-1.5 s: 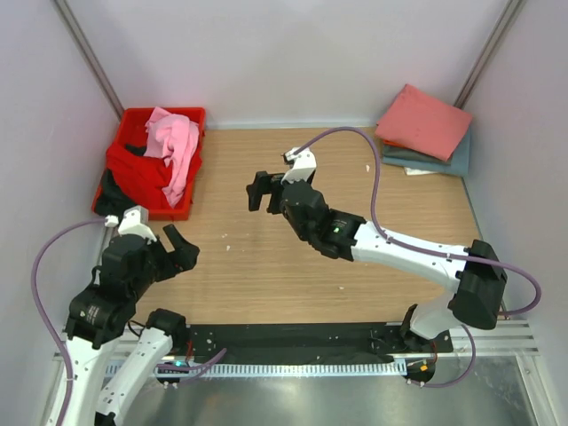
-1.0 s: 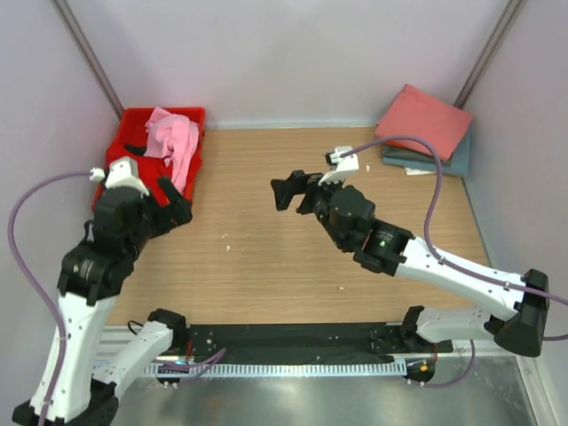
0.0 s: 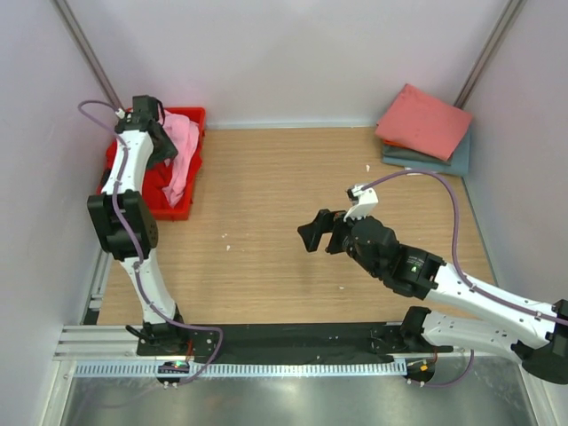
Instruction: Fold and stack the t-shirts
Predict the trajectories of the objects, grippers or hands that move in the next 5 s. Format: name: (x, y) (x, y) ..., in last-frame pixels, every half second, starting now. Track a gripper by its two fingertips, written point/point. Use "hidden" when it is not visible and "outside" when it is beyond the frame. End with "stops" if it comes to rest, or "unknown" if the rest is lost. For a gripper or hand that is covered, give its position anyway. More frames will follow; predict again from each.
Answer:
red t-shirt: (147, 175) (147, 175) (147, 175) (151, 171) (180, 156) (231, 182) (231, 182) (231, 182) (239, 183) (268, 188) (323, 203)
black t-shirt: (120, 188) (120, 188) (120, 188) (120, 188) (121, 188) (126, 188) (126, 188) (126, 188) (127, 188) stops
robot's left gripper: (157, 168)/(171, 160) (160, 181)/(173, 174) (164, 176)/(172, 172) (167, 174)/(167, 174) (264, 82)/(264, 82) (281, 178)/(313, 188) (195, 202)/(233, 204) (176, 238)/(212, 237) (175, 234)/(211, 232) (174, 233)/(210, 231) (205, 243)/(238, 240)
robot's right gripper: (300, 228)/(329, 223) (295, 231)/(324, 227) (295, 233)/(324, 229) (294, 234)/(323, 230) (340, 195)/(374, 200) (388, 197)/(422, 209) (326, 204)/(356, 209) (282, 149)/(304, 152) (278, 163)/(289, 165) (352, 184)/(352, 184) (376, 209)/(393, 219)

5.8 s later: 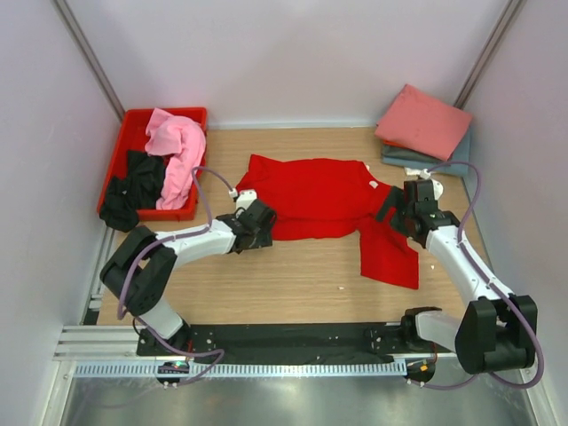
red t-shirt: (330, 207) (330, 207) (330, 207) (330, 207) (313, 218) (304, 229) (304, 231) (304, 231) (313, 227) (324, 242) (326, 245)
robot's left gripper: (239, 242)/(263, 239) (242, 231)/(261, 227) (238, 230)/(262, 223) (249, 227)/(254, 225) (229, 235)/(229, 235) (210, 282)/(230, 272) (210, 268)/(235, 257) (218, 269)/(241, 261) (223, 265)/(242, 258) (217, 286)/(235, 274) (223, 242)/(250, 232)
robot's right gripper: (380, 218)/(407, 232) (361, 225)/(390, 237) (358, 229)/(387, 240) (359, 228)/(388, 239) (360, 228)/(389, 239) (354, 216)/(382, 226) (316, 158)/(343, 161) (323, 175)/(341, 175) (348, 176)/(348, 176) (389, 191)/(389, 191) (372, 180)/(398, 185)

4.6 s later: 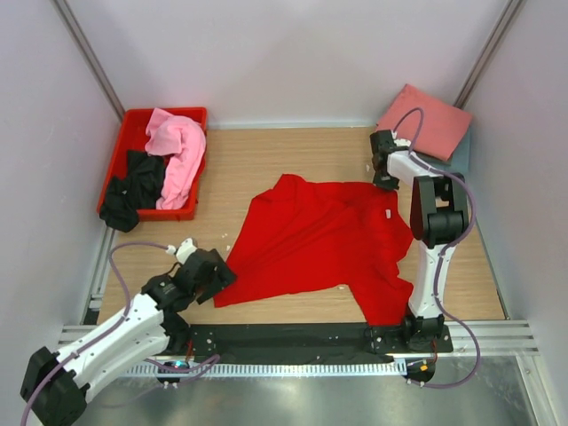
robot's left gripper: (214, 289)/(234, 276) (231, 226)/(258, 218) (277, 184)/(291, 184) (287, 185)/(301, 187) (279, 190)/(291, 193) (276, 186)/(288, 188) (274, 187)/(285, 189) (275, 192)/(286, 195) (277, 191)/(290, 194) (280, 194)/(285, 195) (275, 189)/(275, 189)
robot's right gripper: (389, 191)/(389, 191) (369, 176)/(395, 181) (367, 201)/(396, 205) (367, 203)/(396, 208) (367, 205)/(396, 209) (367, 205)/(396, 209) (366, 206)/(395, 210) stops

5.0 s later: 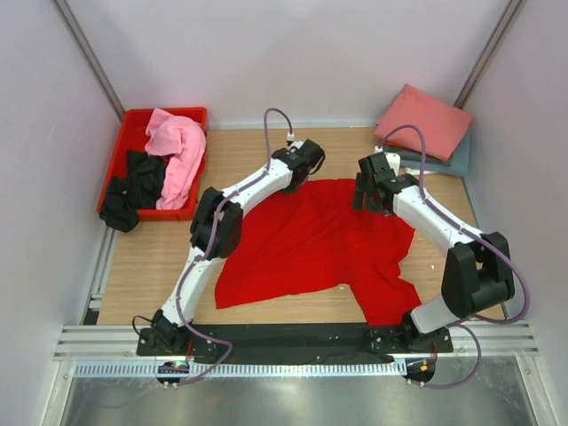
red t-shirt: (326, 245) (323, 244) (323, 244) (323, 239) (321, 227) (320, 226) (320, 226) (320, 226) (320, 226) (313, 228) (312, 223)
robot's left gripper: (275, 188)/(275, 188) (227, 187)/(227, 187) (229, 199)/(229, 199) (229, 200)/(229, 200) (208, 180)/(208, 180) (201, 178)/(223, 181) (210, 187)/(242, 188) (218, 277)/(241, 274) (230, 282)/(230, 282) (216, 286)/(217, 286) (210, 266)/(210, 266)
robot's right gripper: (363, 207)/(391, 211) (340, 180)/(367, 182) (323, 188)/(347, 187) (330, 182)/(330, 182) (369, 167)/(369, 167) (353, 161)/(375, 168) (355, 157)/(381, 166) (364, 196)/(392, 204) (332, 180)/(359, 185) (302, 166)/(326, 167) (315, 147)/(339, 152)

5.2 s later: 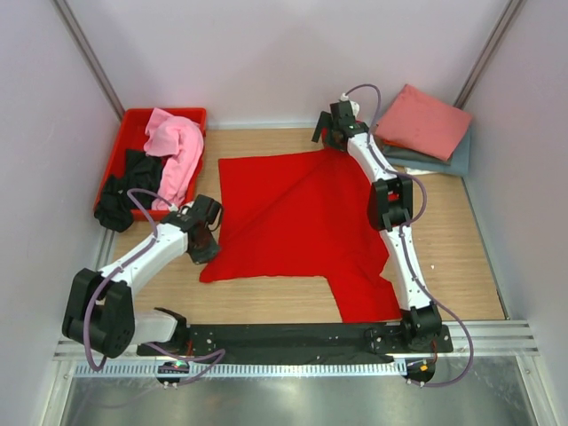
red t-shirt: (313, 219) (314, 217) (314, 217) (314, 217) (314, 217) (314, 217) (314, 217) (314, 217) (311, 212) (311, 206) (311, 201)
robot's left gripper: (209, 260)/(209, 260) (201, 266)/(226, 253) (217, 272)/(242, 265) (215, 277)/(239, 269) (214, 277)/(238, 269) (201, 279)/(223, 267) (204, 276)/(213, 271) (208, 266)/(208, 266) (202, 258)/(202, 257) (203, 241)/(203, 241) (210, 232)/(210, 232)
robot's right gripper: (316, 141)/(339, 148) (321, 147)/(348, 153) (337, 289)/(369, 289) (352, 312)/(377, 316) (360, 304)/(360, 304) (355, 299)/(355, 299) (362, 309)/(362, 309) (360, 312)/(360, 312) (350, 286)/(350, 286) (367, 237)/(367, 237) (374, 205)/(374, 204)

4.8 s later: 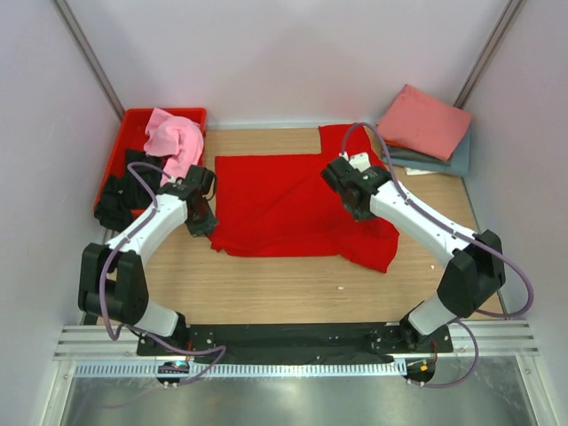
red t-shirt: (311, 202) (312, 200) (312, 199) (312, 199) (312, 199) (312, 199) (314, 199) (313, 205) (297, 218) stops
robot's left gripper: (208, 235)/(208, 235) (210, 227)/(210, 227) (207, 222)/(219, 217) (196, 236)/(220, 224) (204, 264)/(225, 250) (204, 255)/(221, 243) (216, 236)/(217, 235) (204, 229)/(204, 229) (180, 245)/(195, 236) (187, 246)/(204, 236) (199, 262)/(211, 254)
robot's right gripper: (374, 214)/(374, 214) (373, 200)/(373, 200) (363, 192)/(388, 181) (384, 209)/(413, 222) (391, 240)/(404, 252) (387, 241)/(392, 246) (388, 241)/(388, 241) (406, 242)/(406, 242) (400, 241)/(417, 264) (381, 221)/(399, 235) (359, 234)/(373, 241)

